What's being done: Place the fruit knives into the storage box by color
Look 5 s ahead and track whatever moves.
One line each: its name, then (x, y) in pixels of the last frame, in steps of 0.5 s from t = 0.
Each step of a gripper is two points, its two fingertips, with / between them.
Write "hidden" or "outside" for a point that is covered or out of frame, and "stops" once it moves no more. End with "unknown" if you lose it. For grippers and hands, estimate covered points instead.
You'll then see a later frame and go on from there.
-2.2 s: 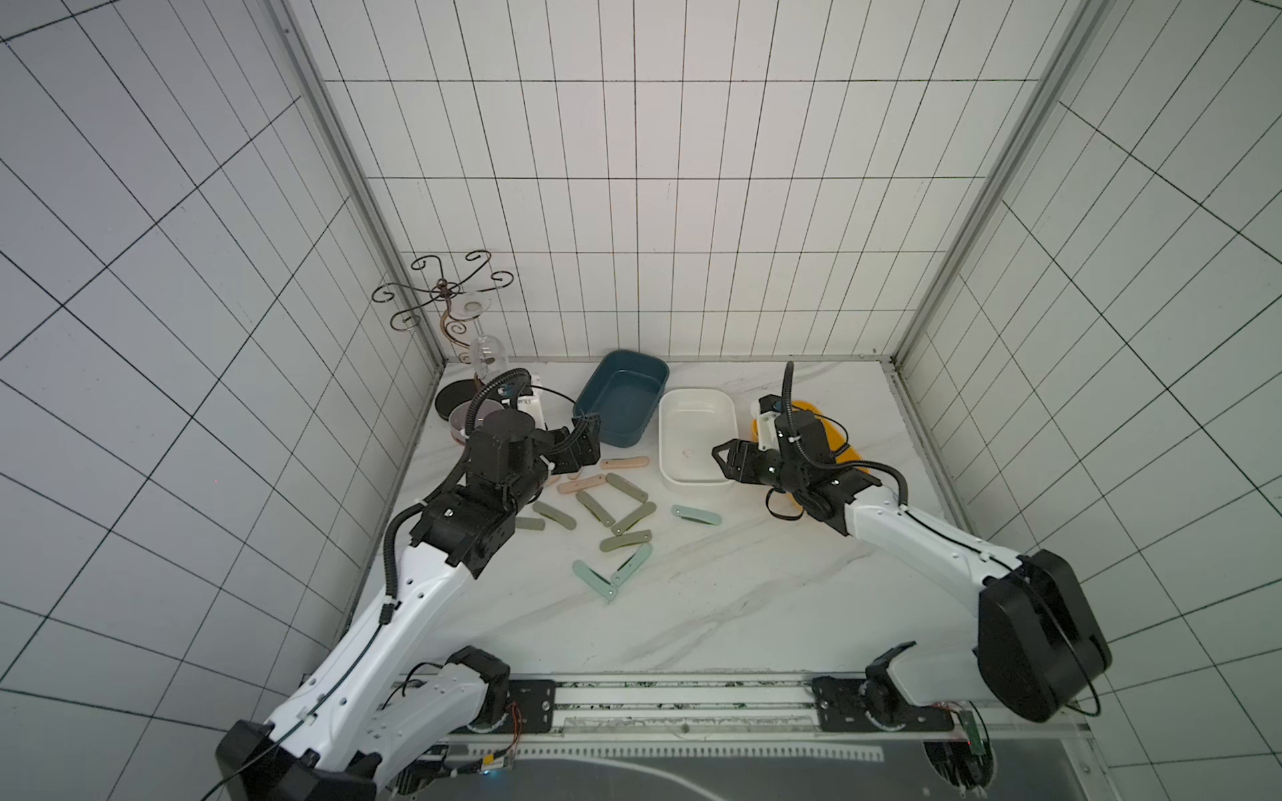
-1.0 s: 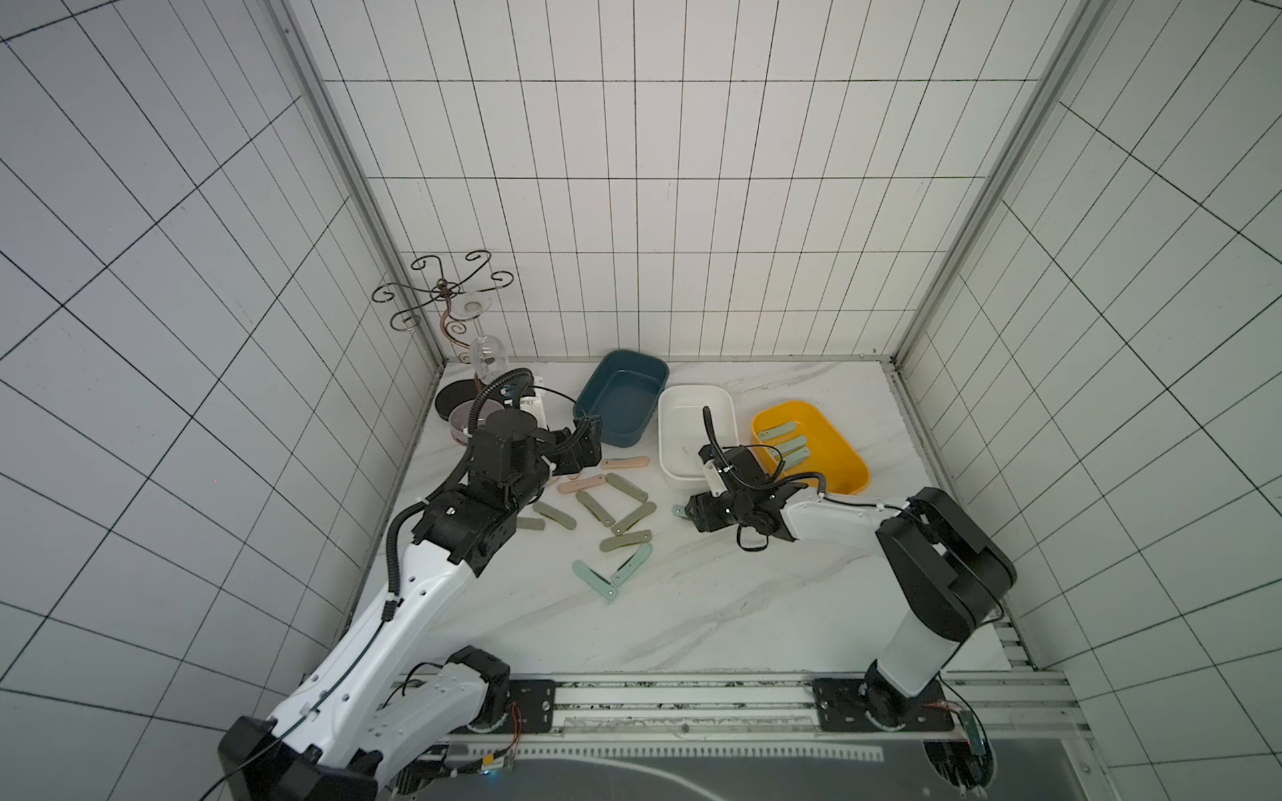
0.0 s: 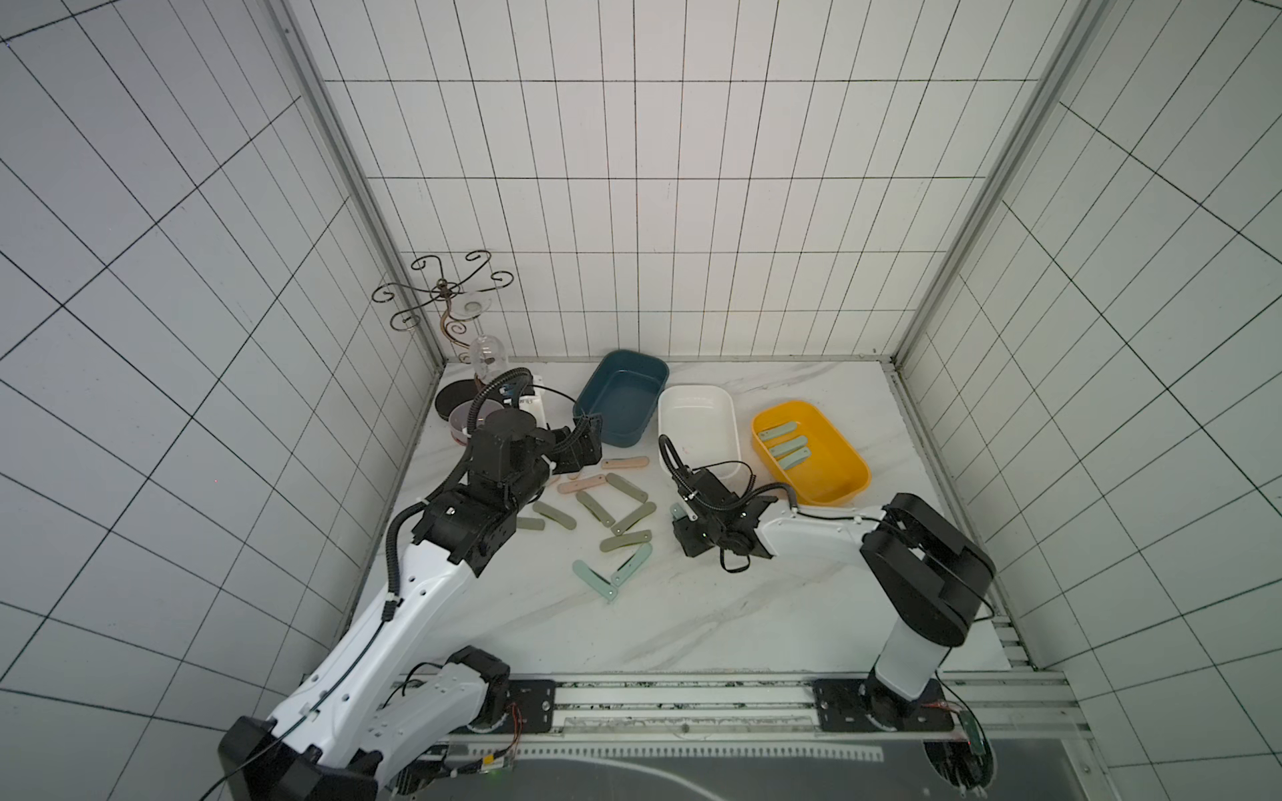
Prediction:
mint green fruit knife: (697, 515) (695, 515) (695, 516) (693, 505) (741, 462) (814, 432) (814, 457) (810, 470) stops
robot's right gripper: (675, 536)/(697, 525) (678, 533)/(691, 525) (683, 535)/(693, 529) (683, 513)/(695, 507) (736, 463)/(749, 463) (802, 424)/(811, 432) (804, 447)/(810, 458) (804, 464)/(810, 475) (804, 468)/(810, 480) (802, 465)/(811, 481) (800, 456)/(813, 476)

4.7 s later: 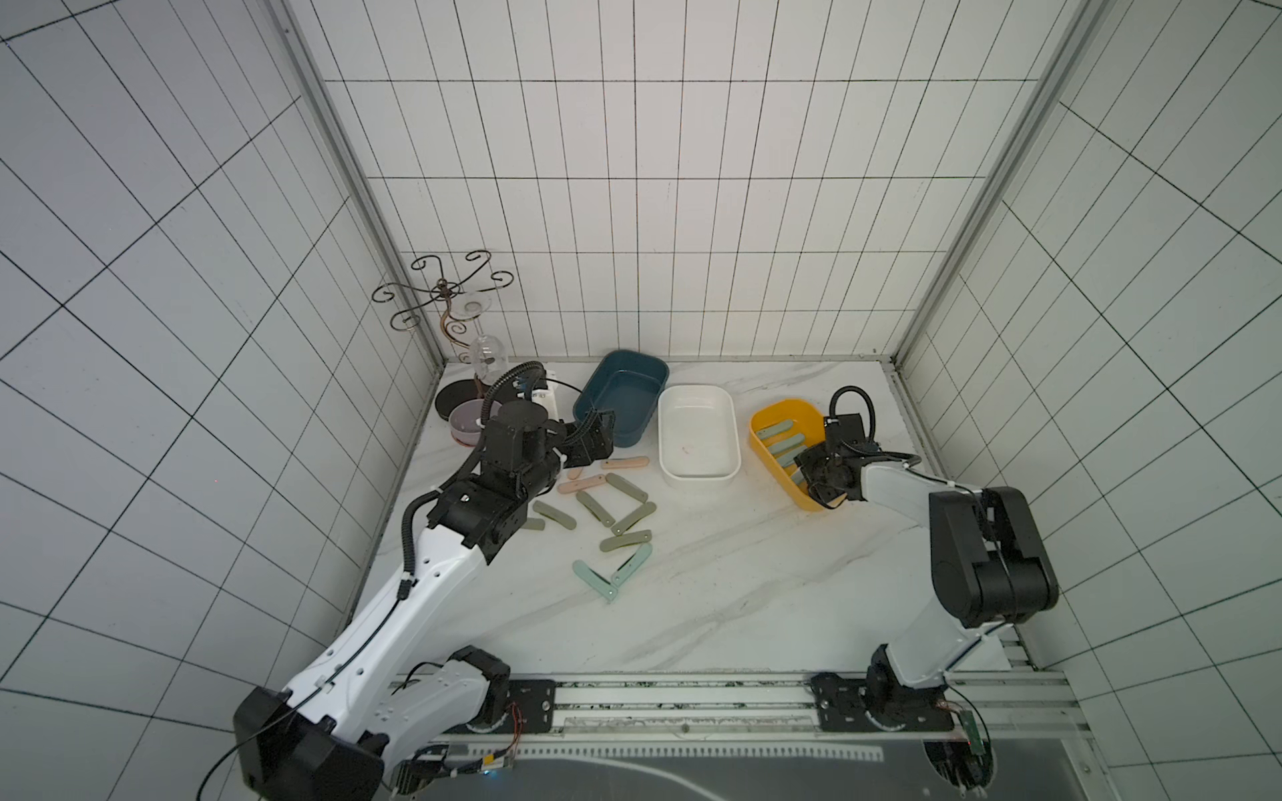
mint green fruit knife: (595, 581) (595, 581) (595, 581) (595, 581) (595, 581) (595, 581) (595, 581) (595, 581) (594, 580) (592, 573) (590, 543)
robot's left gripper: (565, 423)/(612, 414) (565, 423)/(612, 414) (560, 426)/(608, 417) (517, 434)/(563, 417) (483, 434)/(526, 410) (469, 438)/(508, 408) stops
robot's right gripper: (801, 460)/(812, 481) (800, 445)/(813, 464) (783, 418)/(800, 432) (674, 489)/(696, 488) (604, 535)/(623, 521) (594, 566)/(611, 546) (586, 588)/(602, 565) (589, 589)/(603, 568) (587, 591)/(595, 577) (587, 590)/(595, 578) (579, 574)/(587, 562)

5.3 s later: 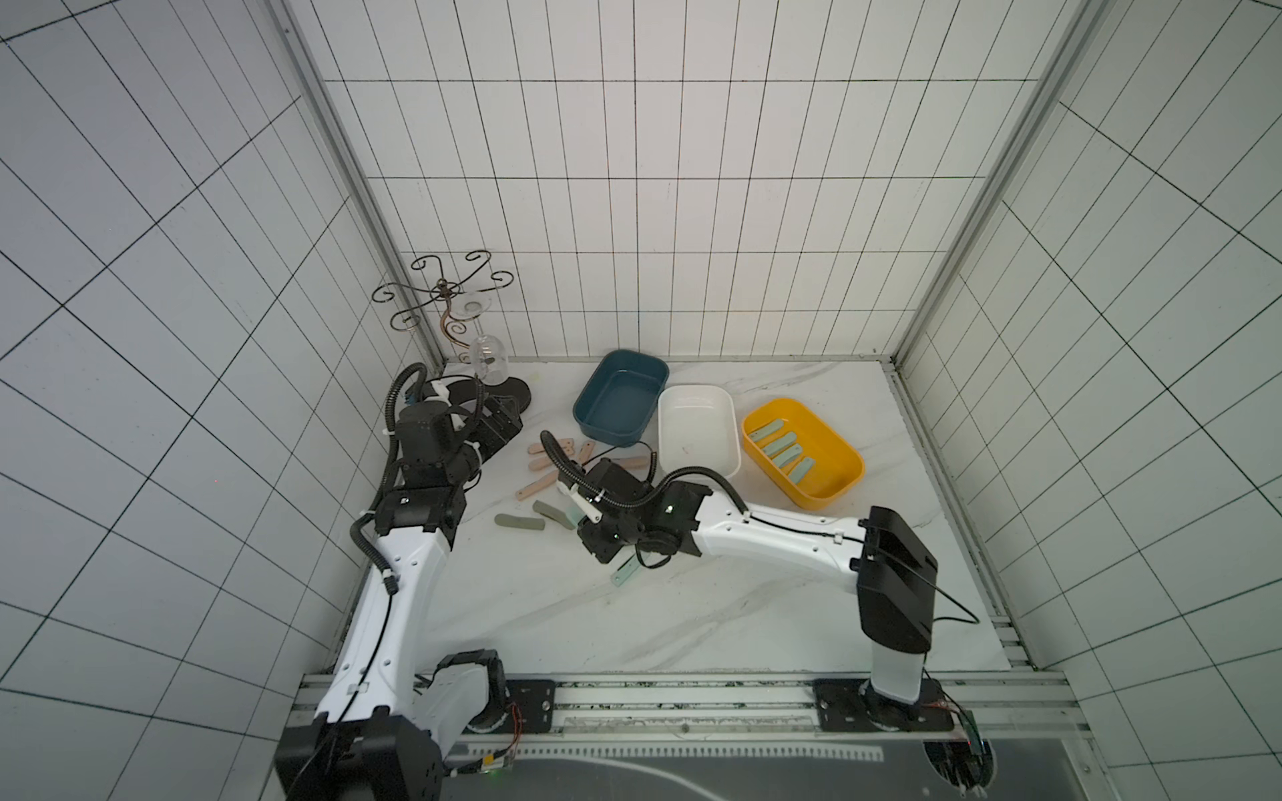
mint green fruit knife: (589, 525) (697, 436) (798, 421) (819, 451) (822, 473) (820, 485) (821, 487) (821, 489) hidden hidden hidden
robot's left gripper: (479, 432)/(514, 400) (527, 410)/(564, 387) (564, 409)/(605, 392) (571, 411)/(612, 394) (573, 410)/(613, 394) (573, 408)/(613, 392) (573, 408)/(613, 392) (573, 409)/(613, 392) (568, 414)/(610, 398) stops
robot's right gripper: (582, 529)/(593, 519) (692, 403)/(705, 402) (810, 419)/(820, 427) (822, 443)/(832, 452) (823, 462)/(832, 471) (823, 477)/(834, 487) (822, 477)/(839, 494) (821, 457)/(841, 477) (766, 437)/(788, 449) (746, 496)/(769, 505) (783, 497)/(805, 510)

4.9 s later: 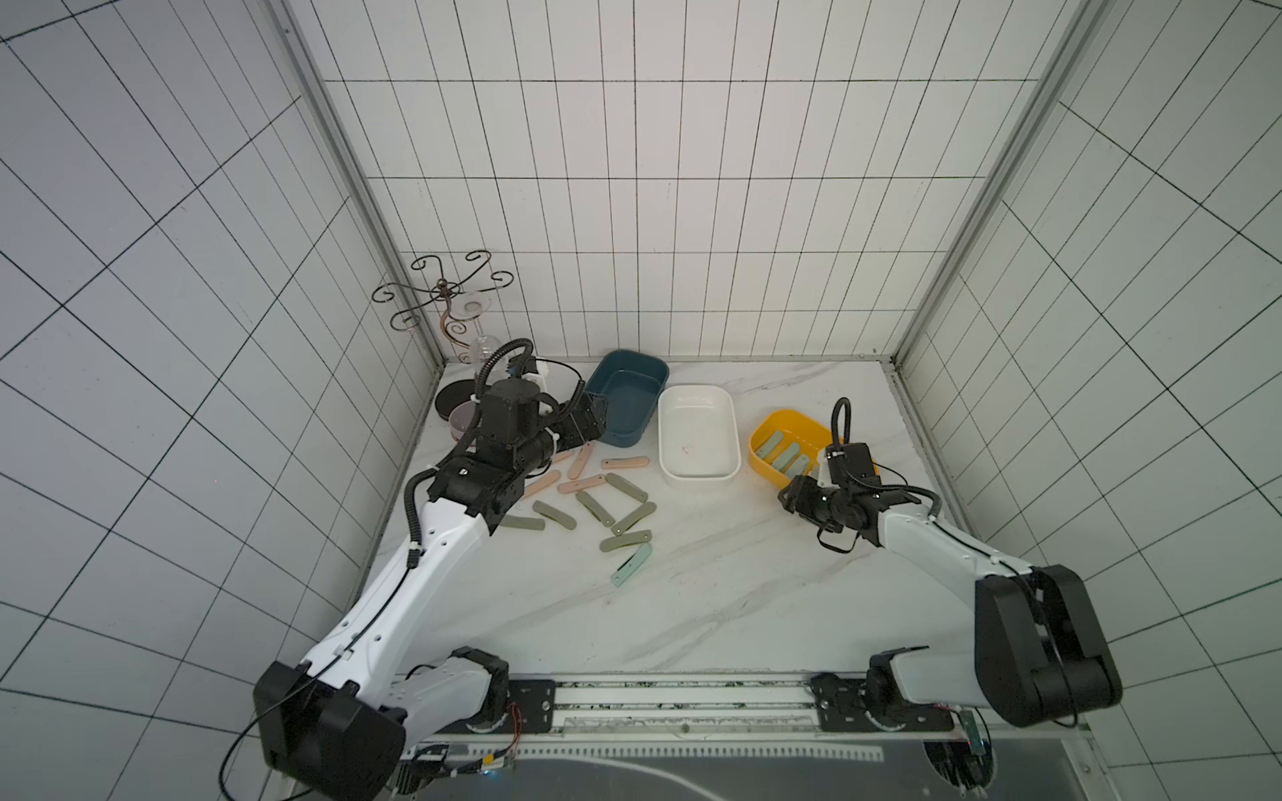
mint green fruit knife: (815, 469) (818, 459) (820, 446) (822, 438) hidden hidden hidden hidden hidden hidden (823, 437)
yellow storage box: (813, 459) (815, 447) (816, 435) stops
white storage box: (699, 433) (699, 433) (699, 433) (699, 433) (699, 433) (699, 433) (699, 433) (699, 433) (699, 433) (721, 451) (734, 463)
robot's right gripper: (780, 495)/(802, 508) (798, 492)/(820, 506) (804, 474)/(824, 488) (818, 464)/(838, 479) (824, 447)/(843, 462) (719, 416)/(738, 422) (689, 450)/(710, 452) (693, 451)/(714, 451) (698, 461)/(719, 460) (700, 475)/(720, 475) (736, 498)/(757, 498)

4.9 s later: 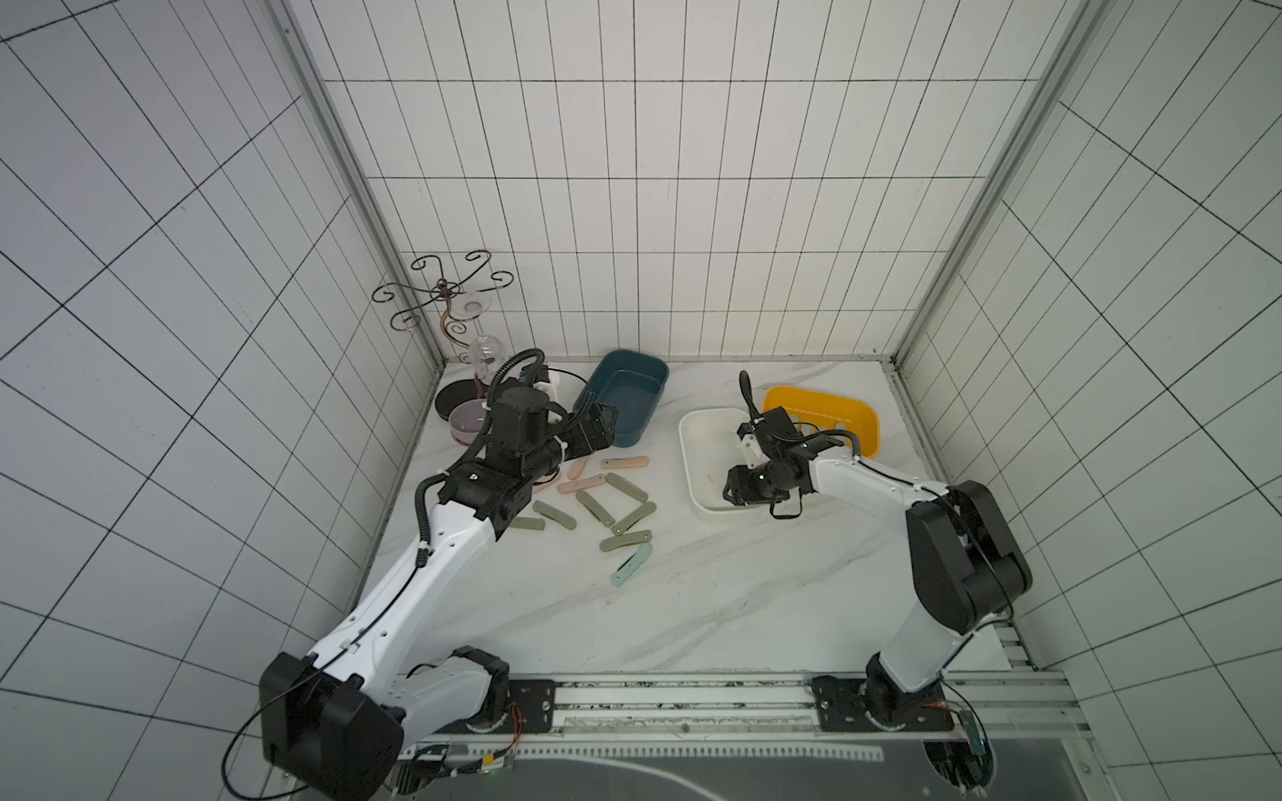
white storage box: (729, 459) (755, 481) (784, 491) (799, 487) stops
robot's left gripper: (573, 424)/(616, 410) (574, 424)/(617, 411) (576, 425)/(618, 411) (576, 425)/(619, 411) (576, 425)/(618, 411) (558, 428)/(602, 413) (520, 436)/(561, 415) (507, 438)/(547, 415) stops
robot's right gripper: (725, 496)/(746, 495) (777, 491)/(801, 496) (802, 494)/(826, 503) (806, 468)/(829, 476) (801, 448)/(823, 456) (710, 460)/(736, 459) (647, 548)/(673, 531) (614, 554)/(639, 533) (606, 568)/(629, 543) (609, 563)/(632, 539) (616, 557)/(641, 534)

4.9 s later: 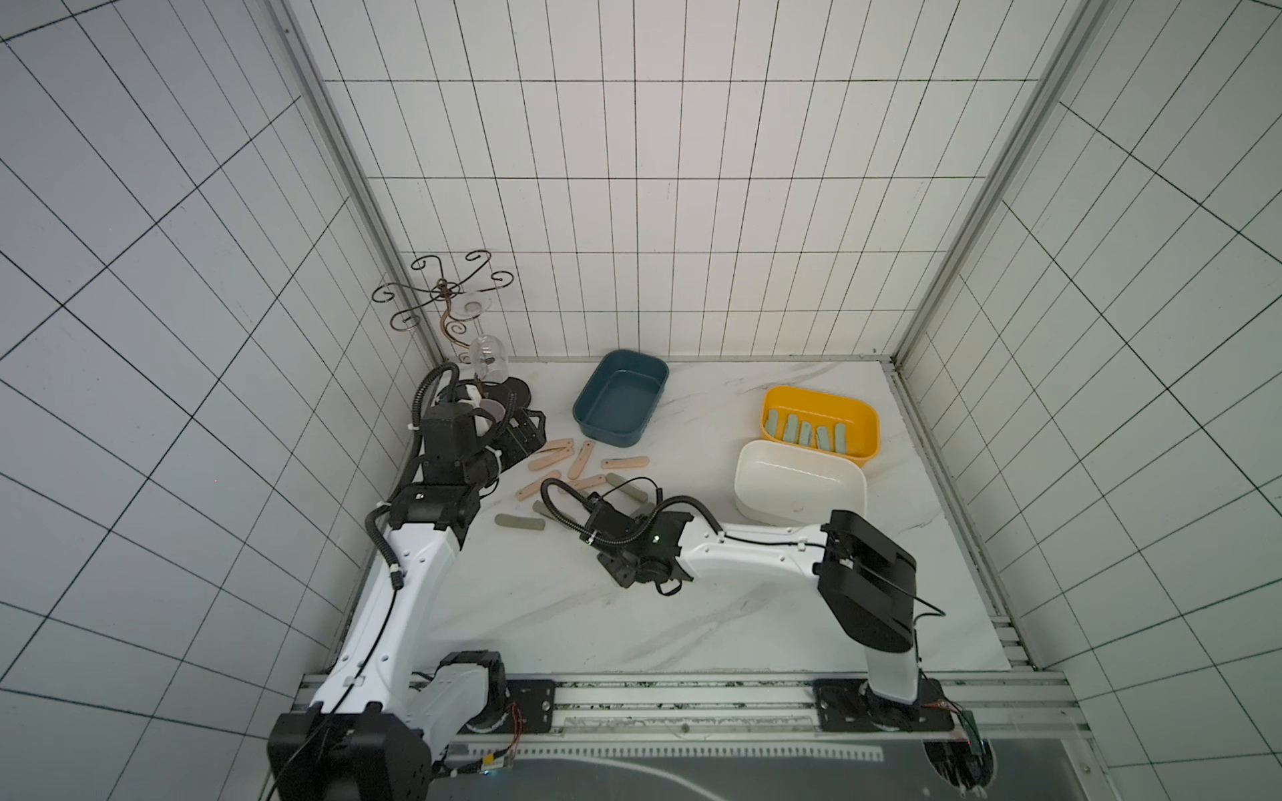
robot's right gripper: (614, 557)/(639, 534) (628, 563)/(653, 541) (660, 555)/(686, 536) (638, 568)/(663, 547) (628, 566)/(652, 545) (611, 559)/(636, 539) (616, 558)/(641, 538) (632, 569)/(659, 546) (622, 570)/(639, 538) (626, 587)/(639, 553) (630, 587)/(641, 558)

